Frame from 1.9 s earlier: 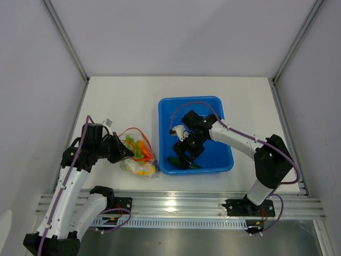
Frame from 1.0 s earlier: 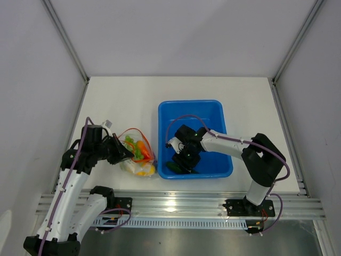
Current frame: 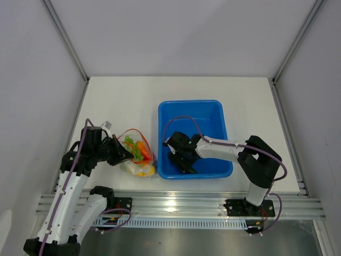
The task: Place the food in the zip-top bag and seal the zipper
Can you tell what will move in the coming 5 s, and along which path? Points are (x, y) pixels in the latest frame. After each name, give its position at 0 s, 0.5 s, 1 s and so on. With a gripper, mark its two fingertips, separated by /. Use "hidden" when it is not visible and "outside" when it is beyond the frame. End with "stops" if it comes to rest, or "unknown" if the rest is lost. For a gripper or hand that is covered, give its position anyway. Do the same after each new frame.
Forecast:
green cucumber: (181, 165) (192, 152) (179, 145) (157, 140) (135, 134) (135, 136) (139, 142) (141, 146) (140, 146) (138, 146) (133, 146)
robot's left gripper: (133, 156)/(133, 156) (133, 156)/(133, 156) (133, 153)/(133, 153) (133, 151)/(133, 151) (133, 147)/(133, 147) (133, 147)/(133, 147) (133, 147)/(133, 147) (133, 147)/(133, 147) (133, 148)/(133, 148) (132, 150)/(132, 150) (119, 143)/(119, 143)
robot's right gripper: (183, 171)/(189, 165) (190, 156)/(197, 152) (181, 134)/(188, 130) (144, 125)/(149, 121) (129, 138)/(135, 133) (136, 145)/(142, 140) (142, 153)/(148, 147) (134, 146)/(144, 135) (149, 129)/(158, 123) (148, 137)/(148, 137) (143, 133)/(143, 133)

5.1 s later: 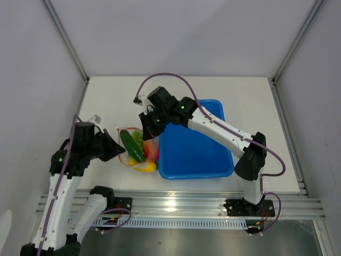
clear zip-top bag with orange zipper and toy food: (138, 150) (137, 150) (136, 150) (135, 157) (134, 162) (135, 162) (135, 160) (136, 157) (139, 152) (140, 149) (141, 148)
robot's left gripper: (124, 149)/(124, 149) (114, 153)/(121, 148) (122, 163)/(125, 161) (119, 140)/(119, 140) (125, 146)/(125, 146) (123, 156)/(131, 150) (124, 157)/(127, 156) (127, 151)/(127, 150) (135, 165)/(145, 156) (141, 164)/(148, 156) (142, 163)/(148, 152)
robot's right gripper: (144, 139)/(144, 139) (140, 138)/(140, 138) (139, 138)/(139, 138) (138, 141)/(138, 141) (139, 145)/(139, 145) (138, 144)/(138, 144) (138, 143)/(138, 143) (138, 143)/(138, 143) (140, 134)/(140, 134) (138, 131)/(138, 131) (140, 129)/(140, 129)

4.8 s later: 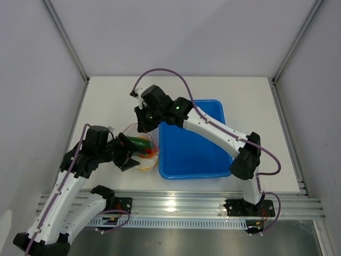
robot's left gripper: (140, 162)/(146, 152) (146, 162)/(152, 151) (147, 156)/(149, 145) (150, 157)/(153, 147) (151, 152)/(151, 152) (143, 148)/(143, 148) (136, 153)/(136, 153) (121, 159)/(130, 154) (118, 164)/(129, 158) (120, 152)/(123, 150) (124, 144)/(124, 144)
robot's right gripper: (139, 131)/(139, 131) (141, 128)/(141, 128) (141, 128)/(141, 128) (141, 128)/(141, 128) (140, 130)/(140, 130) (144, 127)/(144, 127) (141, 131)/(141, 131) (139, 134)/(139, 134) (138, 135)/(138, 135) (139, 136)/(139, 136) (141, 140)/(145, 139)

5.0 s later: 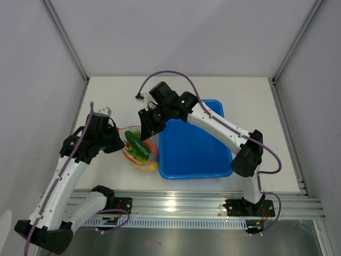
green cucumber: (138, 145) (142, 144) (143, 144) (143, 143) (146, 140) (146, 139) (146, 138) (148, 138) (148, 138) (148, 140) (149, 141)
robot's left gripper: (124, 145)/(124, 145) (126, 141)/(126, 141) (128, 142)/(128, 142) (128, 138)/(128, 138) (137, 132)/(138, 132) (135, 141)/(146, 141) (138, 145)/(152, 141) (146, 142)/(160, 135) (149, 143)/(162, 138) (155, 142)/(155, 142) (153, 143)/(153, 143)
robot's right gripper: (141, 140)/(145, 138) (145, 132)/(149, 130) (141, 129)/(145, 127) (143, 134)/(143, 134) (145, 129)/(145, 129) (143, 126)/(143, 126) (144, 126)/(144, 126) (147, 126)/(147, 126) (146, 127)/(146, 127) (146, 127)/(146, 127) (143, 124)/(149, 127)

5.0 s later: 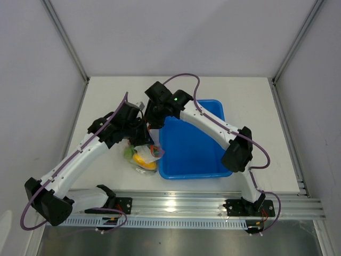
green cucumber: (149, 141) (149, 147) (150, 147) (150, 149) (150, 150) (150, 152) (150, 153) (150, 154) stops
clear zip-top bag with orange zipper and toy food: (144, 148) (143, 151) (144, 153) (145, 155) stops
robot's left gripper: (153, 143)/(153, 143) (149, 149)/(149, 149) (147, 159)/(147, 159) (147, 160)/(147, 160) (148, 160)/(148, 160) (145, 157)/(147, 158) (136, 147)/(151, 152) (144, 144)/(162, 148) (144, 143)/(165, 145) (148, 144)/(159, 145) (156, 146)/(156, 146)
robot's right gripper: (143, 124)/(150, 127) (148, 112)/(162, 114) (149, 121)/(156, 118) (142, 124)/(150, 121) (146, 131)/(152, 128) (151, 128)/(152, 128) (149, 125)/(149, 125) stops

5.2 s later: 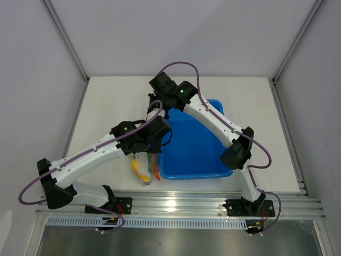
green cucumber: (151, 156) (150, 159) (141, 163) (141, 165) (139, 165) (138, 164) (138, 163) (138, 164) (139, 165) stops
clear zip-top bag with orange zipper and toy food: (145, 157) (143, 161) (138, 163) (137, 164) (136, 163) (135, 163) (135, 162) (135, 162) stops
robot's left gripper: (156, 146)/(156, 146) (148, 153)/(148, 153) (146, 160)/(146, 160) (143, 161)/(143, 161) (140, 160)/(140, 160) (137, 156)/(137, 156) (135, 156)/(136, 156) (132, 145)/(149, 149) (139, 134)/(155, 139) (146, 143)/(156, 147) (149, 148)/(149, 148)
robot's right gripper: (148, 123)/(148, 123) (144, 124)/(154, 124) (148, 123)/(157, 119) (158, 124)/(158, 121) (151, 132)/(150, 130) (149, 134)/(149, 133) stops

